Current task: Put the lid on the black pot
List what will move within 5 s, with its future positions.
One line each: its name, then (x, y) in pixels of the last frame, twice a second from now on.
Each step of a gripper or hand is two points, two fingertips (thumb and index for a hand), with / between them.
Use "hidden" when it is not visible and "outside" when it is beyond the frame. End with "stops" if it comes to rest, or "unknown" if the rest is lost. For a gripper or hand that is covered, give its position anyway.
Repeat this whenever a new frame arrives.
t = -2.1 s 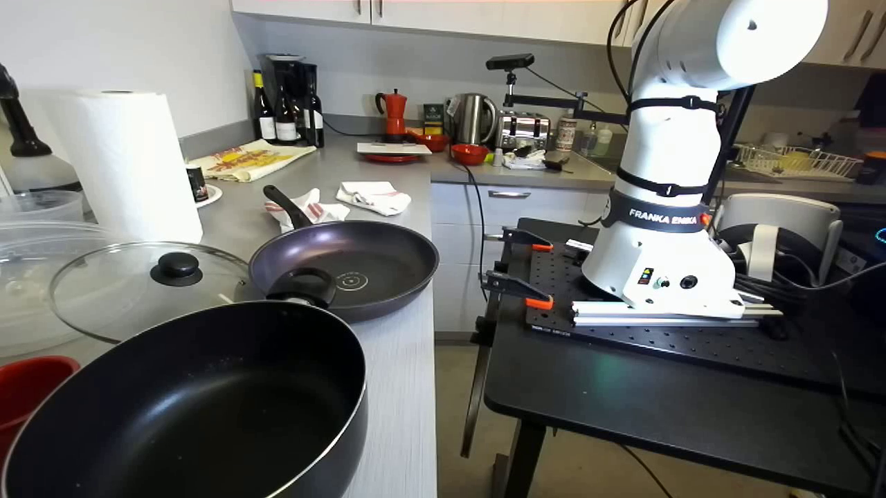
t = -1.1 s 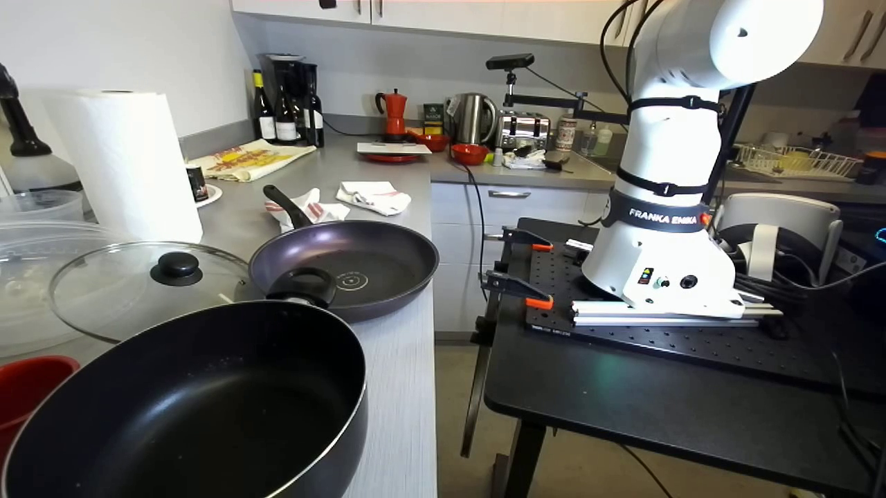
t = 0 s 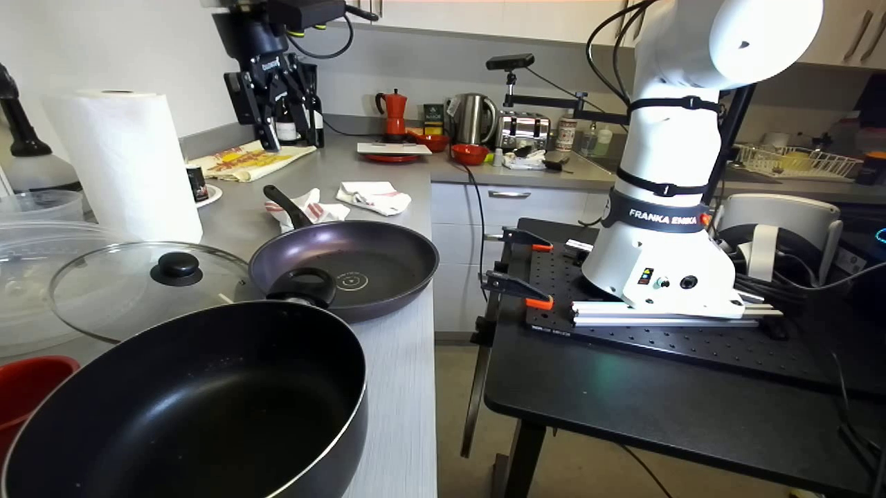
gripper: (301, 130)/(274, 153) (280, 168)/(255, 193) (242, 181)/(218, 208) (218, 200)/(196, 230) (203, 225)/(184, 258) (197, 237)/(178, 271) (192, 242)/(174, 277) (190, 243)/(172, 277) (190, 245)/(174, 279) (190, 259)/(182, 277) (190, 258)/(182, 277)

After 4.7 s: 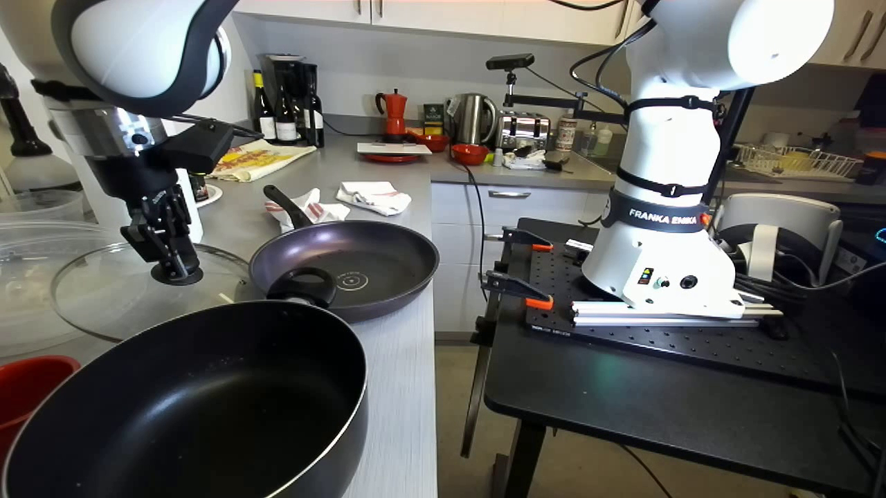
glass lid with black knob: (155, 293) (151, 291) (141, 277) (124, 254) (99, 228) (72, 192) (58, 155) (53, 121) (75, 93) (114, 75) (141, 93)
gripper: (190, 259)/(182, 277) (188, 257)/(180, 275) (178, 244)/(169, 262) (171, 226)/(162, 242) (144, 202)/(130, 217) (127, 176)/(108, 189) (108, 131)/(85, 141) (107, 104)/(85, 114) (121, 65)/(100, 76) (162, 42)/(145, 55) (190, 54)/(180, 70)

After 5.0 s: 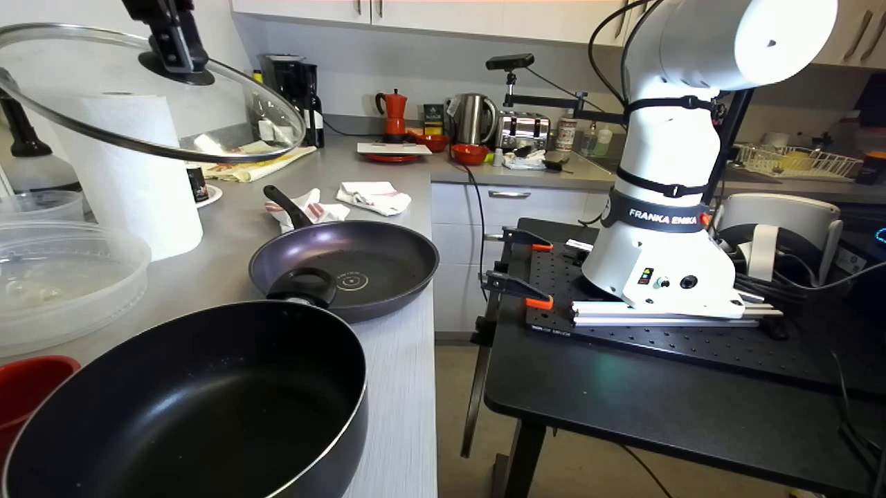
glass lid with black knob: (141, 93) (149, 150) (156, 203) (178, 249) (196, 292) (196, 323) (188, 353) (178, 381) (174, 393) (180, 401) (181, 405)
gripper: (190, 54)/(180, 70) (191, 102)/(187, 122) (192, 148)/(194, 170) (210, 187)/(217, 212) (222, 224)/(235, 251) (225, 252)/(242, 279) (209, 274)/(229, 302) (199, 299)/(220, 328) (196, 310)/(219, 338) (199, 321)/(224, 349) (198, 323)/(224, 350)

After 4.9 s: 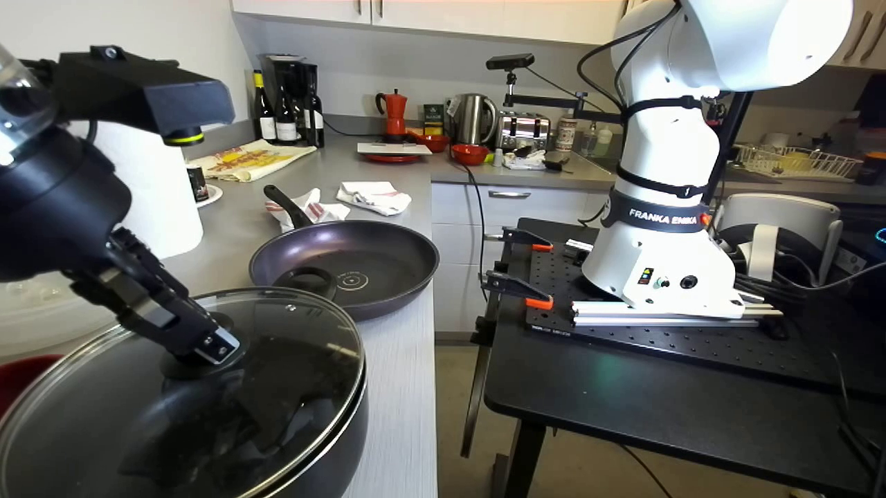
gripper: (199, 323)/(225, 350) (196, 320)/(222, 346) (197, 320)/(224, 346) (197, 321)/(224, 346) (197, 321)/(225, 347) (179, 307)/(231, 354) (171, 302)/(222, 351) (153, 283)/(198, 332) (126, 238)/(155, 289) (128, 238)/(157, 289) (124, 241)/(149, 291)

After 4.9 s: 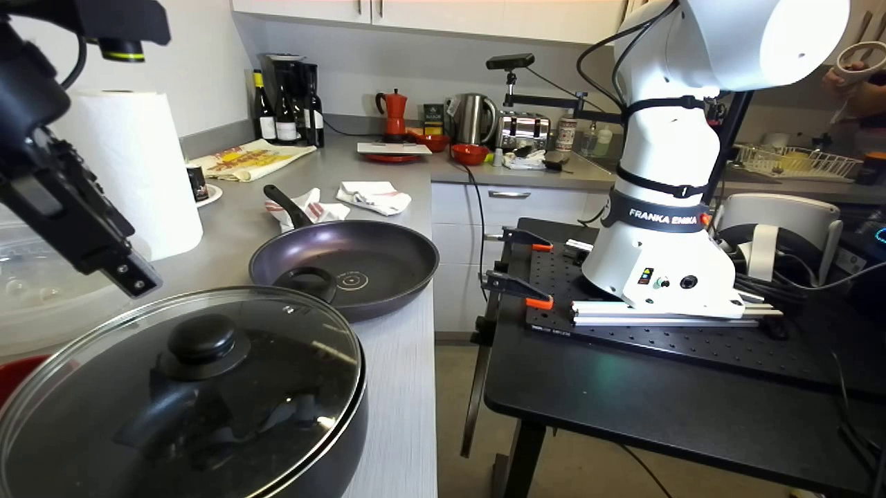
human hand: (847, 66)/(826, 77) (845, 60)/(827, 69) (826, 64)/(814, 73) (818, 77)/(804, 85) (809, 89)/(796, 98) (801, 101)/(790, 112) (791, 109)/(781, 120) (787, 115)/(778, 126) (789, 117)/(780, 128) (794, 114)/(785, 126) (797, 112)/(789, 123)
gripper: (125, 238)/(151, 289) (122, 268)/(141, 321) (130, 272)/(141, 323) (141, 244)/(145, 290) (147, 241)/(144, 284) (162, 238)/(153, 277) (182, 250)/(174, 289) (186, 247)/(176, 284) (187, 251)/(177, 288) (186, 256)/(176, 293) (179, 261)/(169, 300)

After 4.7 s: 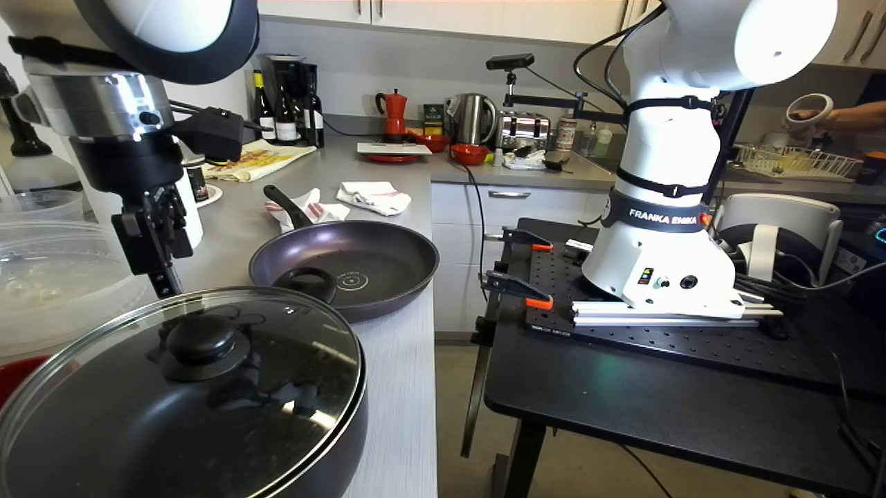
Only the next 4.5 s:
gripper: (184, 258)/(174, 296) (177, 262)/(167, 302) (171, 266)/(161, 307) (169, 266)/(159, 306) (174, 259)/(163, 297) (179, 263)/(168, 302) (182, 267)/(171, 306) (177, 268)/(166, 307) (171, 270)/(161, 309) (166, 275)/(158, 314)

